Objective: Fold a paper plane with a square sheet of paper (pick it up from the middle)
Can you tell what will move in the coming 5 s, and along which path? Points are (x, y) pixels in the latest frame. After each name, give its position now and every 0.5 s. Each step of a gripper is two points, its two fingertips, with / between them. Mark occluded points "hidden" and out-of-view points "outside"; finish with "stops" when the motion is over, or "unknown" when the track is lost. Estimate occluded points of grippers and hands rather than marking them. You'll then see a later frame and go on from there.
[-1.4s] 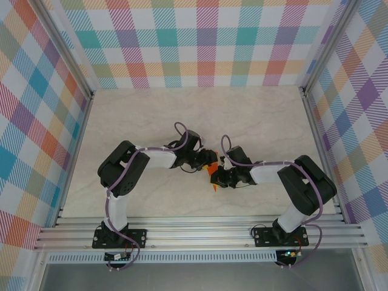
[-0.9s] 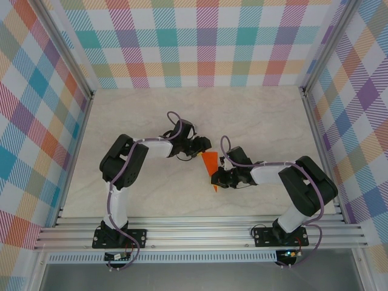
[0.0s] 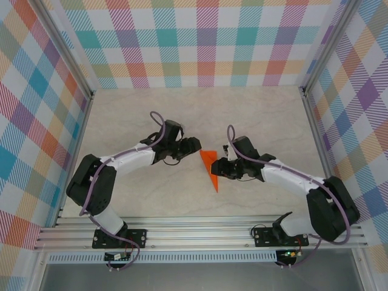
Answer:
robot's left gripper: (190, 152)/(200, 147) (202, 162)/(216, 158) (201, 165)/(215, 163) (201, 165)/(215, 163) (205, 166)/(212, 165) (204, 166)/(204, 166) stops
robot's right gripper: (211, 171)/(217, 173) (227, 172)/(236, 176) (228, 172)/(238, 176) (228, 172)/(238, 177) (228, 173)/(238, 177) (221, 175)/(230, 178) (213, 171)/(221, 174) (208, 173)/(216, 176) (206, 173)/(214, 176) (206, 174)/(214, 176) (206, 176)/(211, 177)

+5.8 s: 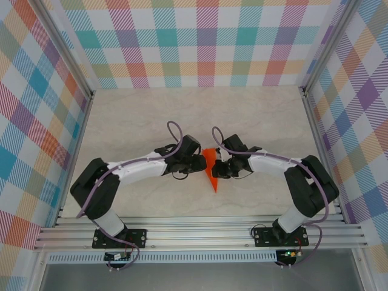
orange folded paper plane: (211, 167) (224, 161) stops
robot's left gripper: (195, 167)/(203, 165) (173, 162)/(186, 158) (167, 164)/(181, 160) (167, 164)/(181, 160) (164, 165)/(178, 160) (150, 162)/(168, 156) (138, 163)/(159, 157) (134, 162)/(156, 157) (112, 155)/(133, 147) (113, 153)/(133, 148) (121, 147)/(141, 144)
robot's right gripper: (213, 175)/(214, 175) (226, 168)/(227, 168) (225, 171)/(228, 171) (226, 170)/(227, 170) (221, 162)/(232, 162) (247, 148)/(267, 149) (262, 151)/(282, 153) (257, 139)/(276, 139) stops

